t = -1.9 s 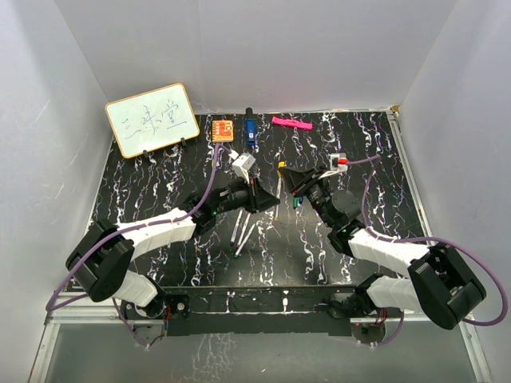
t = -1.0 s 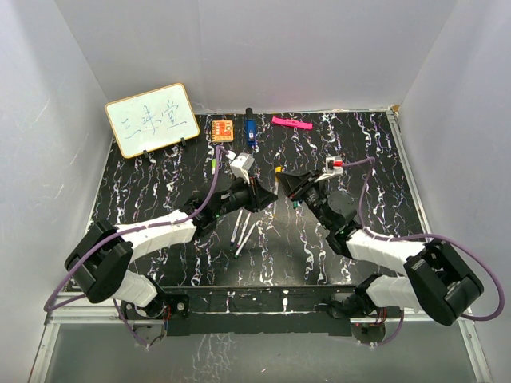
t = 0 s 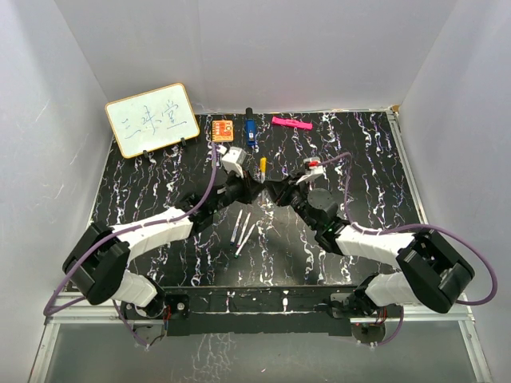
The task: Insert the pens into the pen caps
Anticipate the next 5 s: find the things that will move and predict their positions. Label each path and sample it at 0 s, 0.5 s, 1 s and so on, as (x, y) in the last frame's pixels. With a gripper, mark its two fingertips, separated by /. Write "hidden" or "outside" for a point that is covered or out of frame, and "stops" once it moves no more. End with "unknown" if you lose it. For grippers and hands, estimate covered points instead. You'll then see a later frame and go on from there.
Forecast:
white pen with yellow end: (263, 184) (251, 179) (237, 178) (224, 176) stops
yellow pen cap: (263, 164) (249, 158) hidden hidden hidden hidden hidden hidden hidden (222, 163) (222, 163)
robot's left gripper: (263, 183)/(265, 184) (250, 177)/(252, 177) (229, 176)/(231, 176) (223, 176)/(226, 176) (219, 175)/(222, 175) (218, 176)/(222, 176) (216, 166)/(223, 166) (217, 180)/(223, 180) (224, 208)/(231, 209) (226, 219)/(236, 222) (229, 224)/(239, 227)
robot's right gripper: (264, 181)/(266, 181) (264, 182)/(266, 182) (270, 170)/(294, 170) (282, 163)/(306, 166) (285, 166)/(309, 170) (286, 167)/(311, 171) (289, 171)/(315, 176) (308, 171)/(321, 176) (307, 176)/(314, 178) stops

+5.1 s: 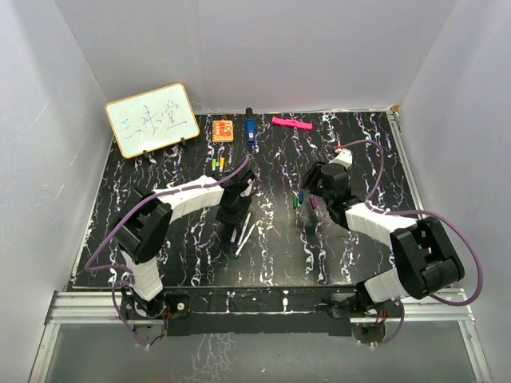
white pen with blue end: (236, 227) (236, 227) (236, 227) (234, 226) (234, 226) (233, 220) (232, 207) (233, 197) (234, 198) (235, 197) (246, 201)
robot's left gripper: (229, 226)/(239, 229) (229, 225)/(239, 229) (231, 225)/(238, 228) (233, 228)/(236, 229) (234, 228)/(236, 229) (233, 224)/(235, 225) (233, 200)/(236, 201) (234, 192)/(237, 193) (235, 192)/(238, 193) (236, 192)/(239, 193) (240, 197)/(243, 197)
robot's right gripper: (304, 176)/(313, 179) (303, 177)/(312, 180) (302, 178)/(311, 181) (301, 177)/(310, 180) (299, 183)/(309, 185) (301, 183)/(308, 185) (298, 189)/(305, 190) (301, 190)/(306, 191) (301, 194)/(306, 195) (301, 196)/(303, 197) (296, 182)/(299, 182)

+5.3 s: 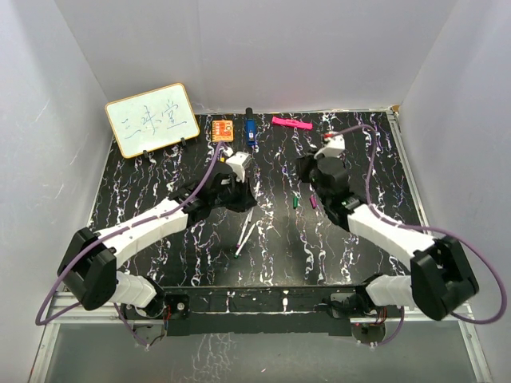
white pen with blue end: (253, 203) (278, 202) (285, 201) (286, 202) (287, 202) (288, 202) (290, 201) (290, 200) (289, 199) (288, 196) (287, 195)
blue pen cap: hidden (305, 160) (304, 160) (302, 161) (300, 163) (298, 165) (297, 166) (296, 167) (295, 170) (290, 170) (289, 170)
robot's left gripper: (254, 202)/(257, 202) (281, 200)/(283, 201) (287, 201)/(289, 202) (288, 202)/(290, 203) (290, 202)/(292, 203) (290, 202)/(292, 203) (290, 201)/(292, 203) (291, 200)/(293, 201) (290, 197)/(292, 198) (289, 193)/(292, 194) (287, 191)/(289, 192)
robot's right gripper: (297, 159)/(299, 159) (302, 159)/(304, 159) (304, 159)/(305, 159) (300, 160)/(302, 160) (297, 162)/(299, 162) (297, 164)/(298, 164) (296, 165)/(297, 165) (295, 166)/(296, 166) (294, 169)/(295, 169) (288, 171)/(290, 171) (287, 171)/(288, 171)

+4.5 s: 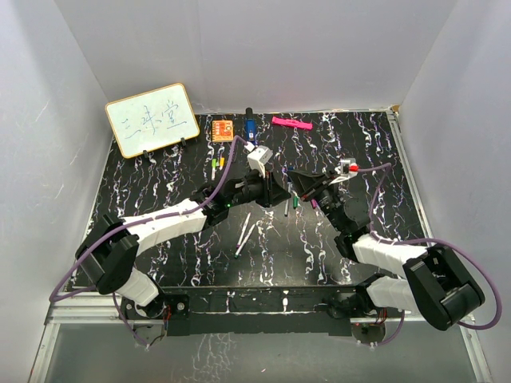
white pen with blue end: (288, 195) (287, 195) (285, 196) (286, 198) (286, 212) (285, 205) (285, 195) (283, 194) (283, 193) (281, 193) (276, 196)
blue pen cap: (290, 170) (289, 170) (287, 172) (286, 176) (283, 190) (284, 181) (286, 171) (285, 171) (285, 171) (283, 170) (280, 173)
robot's left gripper: (289, 193)/(291, 194) (287, 191)/(289, 192) (285, 190)/(287, 190) (284, 188)/(286, 188) (277, 150)/(278, 150) (267, 178)/(271, 179) (277, 192)/(285, 197) (279, 196)/(288, 200) (288, 194)/(289, 194) (286, 193)/(287, 193) (280, 197)/(282, 197)
robot's right gripper: (288, 171)/(290, 170) (287, 172)/(288, 171) (286, 172)/(287, 171) (283, 175)/(284, 174) (279, 195)/(281, 194) (286, 177)/(288, 177) (287, 170)/(289, 170) (285, 167)/(287, 167) (284, 166)/(286, 166) (282, 168)/(283, 167) (278, 172)/(280, 172)

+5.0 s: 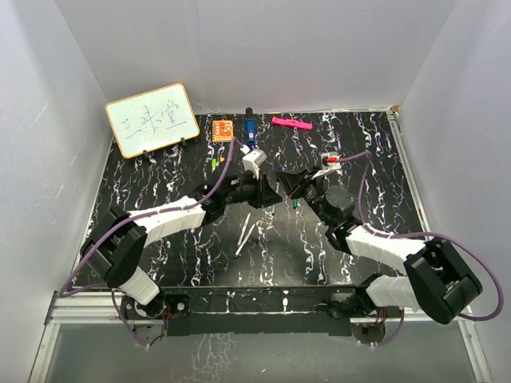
white pen with blue end: (275, 196) (249, 191) (235, 176) (230, 175) (229, 175) (228, 175) hidden hidden hidden hidden hidden
blue pen cap: (279, 173) (252, 169) hidden hidden hidden hidden hidden hidden (231, 161) stops
robot's left gripper: (279, 196)/(281, 197) (251, 191)/(253, 192) (233, 180)/(235, 180) (228, 180)/(231, 180) (226, 178)/(231, 178) (226, 175)/(232, 176) (229, 179)/(236, 179) (233, 209)/(240, 211) (236, 224)/(245, 227) (236, 229)/(245, 233) (236, 231)/(245, 234)
robot's right gripper: (277, 172)/(279, 171) (271, 149)/(295, 145) (275, 154)/(302, 153) (279, 161)/(305, 161) (278, 169)/(305, 169) (280, 170)/(307, 171) (296, 167)/(311, 170) (311, 174)/(318, 176) (307, 174)/(321, 179) stops

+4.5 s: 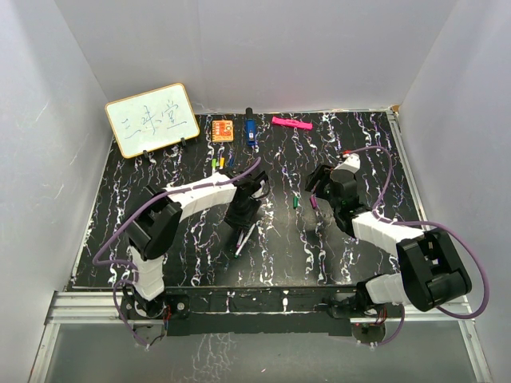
white pen with magenta end: (244, 230) (243, 229) (242, 229) (241, 229) (240, 228) (242, 226) (250, 218) (263, 213) stops
robot's left gripper: (236, 229)/(245, 233) (236, 231)/(245, 234) (236, 229)/(243, 232) (238, 230)/(241, 231) (239, 231)/(242, 232) (240, 230)/(242, 232) (249, 222)/(251, 223) (262, 215)/(265, 216) stops
robot's right gripper: (307, 177)/(321, 181) (307, 177)/(322, 182) (307, 180)/(321, 184) (306, 179)/(320, 184) (308, 180)/(321, 184) (313, 186)/(322, 190) (313, 195)/(321, 197) (313, 198)/(321, 200) (307, 197)/(315, 198) (311, 201)/(317, 202) (312, 201)/(315, 201)

